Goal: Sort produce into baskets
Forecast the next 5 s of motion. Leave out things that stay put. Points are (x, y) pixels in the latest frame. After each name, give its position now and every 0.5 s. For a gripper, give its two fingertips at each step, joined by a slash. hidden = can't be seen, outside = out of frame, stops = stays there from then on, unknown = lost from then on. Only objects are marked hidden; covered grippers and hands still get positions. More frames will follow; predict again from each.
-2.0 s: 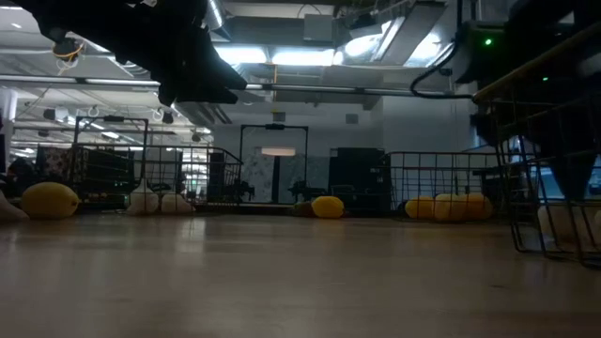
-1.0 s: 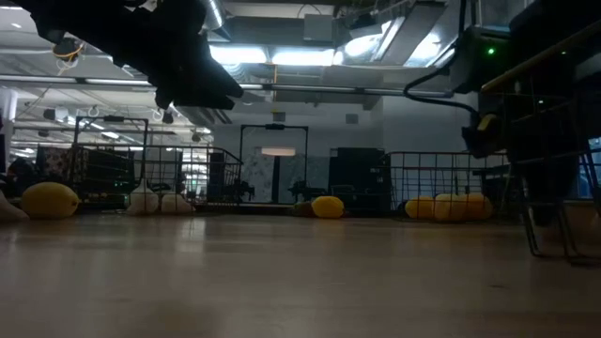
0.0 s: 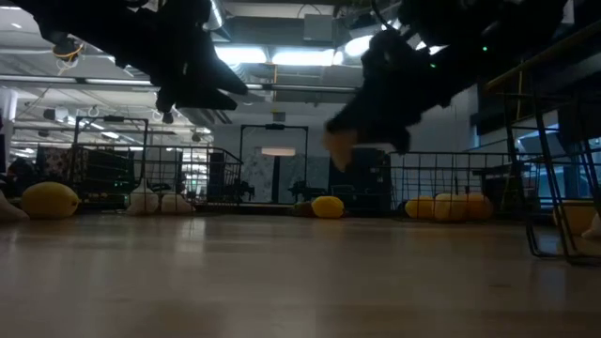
white garlic bulb: (340, 147) (309, 86) (306, 71) (296, 65) (285, 59) (265, 62) (215, 66) (210, 81) (201, 114) hidden hidden
robot's left gripper: (237, 106)/(246, 92) (265, 106)/(271, 83) (285, 100)/(291, 73) (290, 82)/(294, 63) (292, 73)/(292, 70) (267, 82)/(267, 79) (213, 85)/(214, 84) (208, 93)/(210, 93) (191, 137)/(193, 137) (181, 169)/(183, 169) (171, 192)/(173, 193)
robot's right gripper: (331, 130)/(335, 141) (304, 69)/(307, 83) (302, 56)/(304, 70) (287, 43)/(289, 58) (282, 42)/(285, 58) (302, 35)/(302, 70) (296, 75)/(300, 105) (284, 139)/(292, 163) (280, 160)/(290, 182) stops

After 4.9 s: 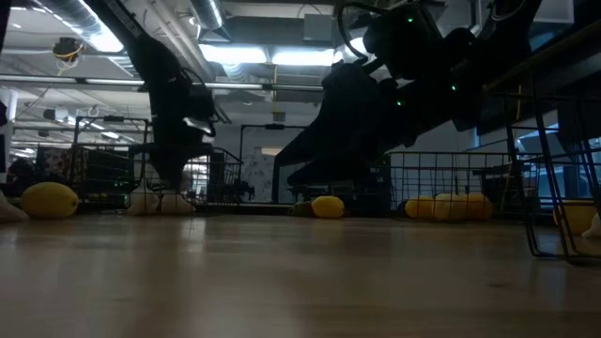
robot's left gripper: (173, 189)/(175, 189) (166, 199)/(168, 199) (163, 197)/(171, 198) (186, 144)/(193, 143) (215, 95)/(220, 89) (183, 94)/(180, 84) (195, 92)/(191, 82) (196, 93)/(179, 74) (49, 67)/outside outside outside

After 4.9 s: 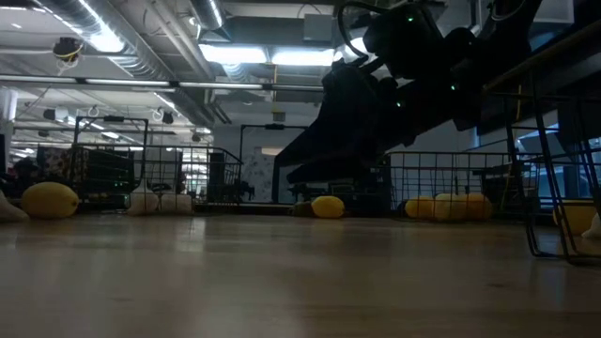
dark red vegetable: hidden hidden hidden hidden (79, 30) (179, 17) hidden hidden hidden hidden hidden
robot's left gripper: outside outside outside outside outside (165, 58)/(165, 46) (247, 44)/(253, 29) (251, 47)/(257, 32) (247, 43)/(253, 16) (218, 50)/(221, 31) (224, 59)/(229, 47)
robot's right gripper: (280, 161)/(290, 180) (281, 162)/(291, 180) (281, 162)/(291, 180) (281, 162)/(291, 180) (274, 141)/(283, 167) (267, 20)/(262, 65) outside/(238, 40) outside/(226, 21) outside/(229, 17) (314, 1)/(309, 17) outside

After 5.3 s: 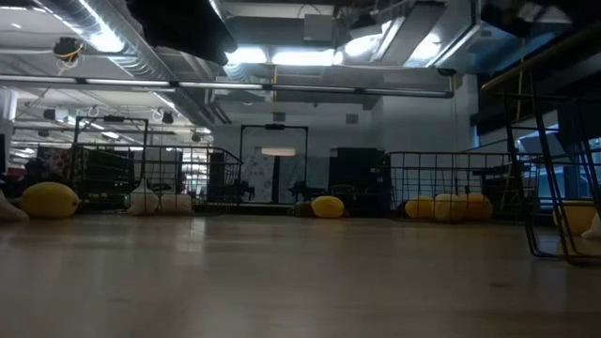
wire basket with wooden handle: (558, 158) (558, 158) (549, 138) (543, 132) (541, 131) (539, 131) (539, 139) (539, 137) (539, 141) (539, 147) (539, 152)
dark red vegetable: hidden hidden (582, 220) (581, 224) (579, 223) (578, 220) (576, 221) (576, 218) (580, 223) (587, 230) (593, 237)
robot's right gripper: outside outside outside outside outside outside outside outside outside outside outside/(592, 68)

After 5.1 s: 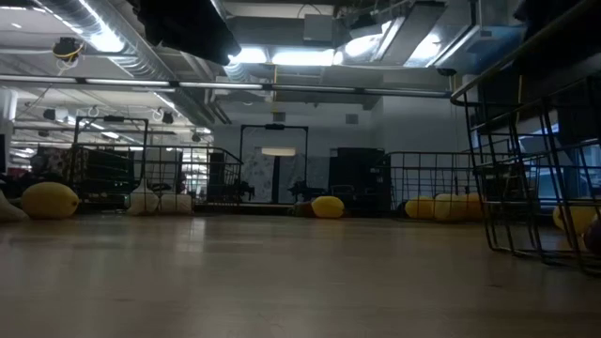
wire basket with wooden handle: (539, 154) (554, 152) (563, 150) stops
yellow lemon: (50, 201) (50, 201) (50, 201) (50, 201) (50, 201) (50, 201) (50, 201) (51, 201) (43, 201) (28, 200) (25, 200)
robot's left gripper: (230, 63)/(239, 55) (229, 63)/(238, 55) (229, 63)/(238, 56) (232, 79)/(244, 68) (175, 124)/(180, 127) (147, 146)/(147, 152) (103, 167)/(95, 175) (84, 183)/(64, 190) (56, 191)/(29, 196) (51, 212)/(24, 218) (40, 213)/(29, 216)
robot's right gripper: (537, 66)/(517, 78) (579, 144)/(546, 146) (573, 127)/(542, 132) (459, 65)/(448, 74) (422, 107)/(421, 111) (392, 108)/(398, 112) (389, 107)/(395, 112) (391, 123)/(395, 127) stops

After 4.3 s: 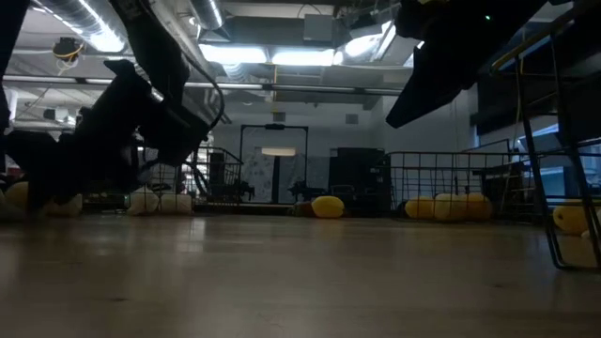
robot's left gripper: (55, 204)/(29, 210) (41, 215)/(19, 220) (62, 212)/(62, 212) (99, 156)/(98, 157) (91, 147)/(83, 148) (93, 160)/(83, 163) (107, 164)/(96, 166) (99, 161)/(90, 166) (56, 160)/(32, 172) (35, 171)/outside (35, 186)/outside

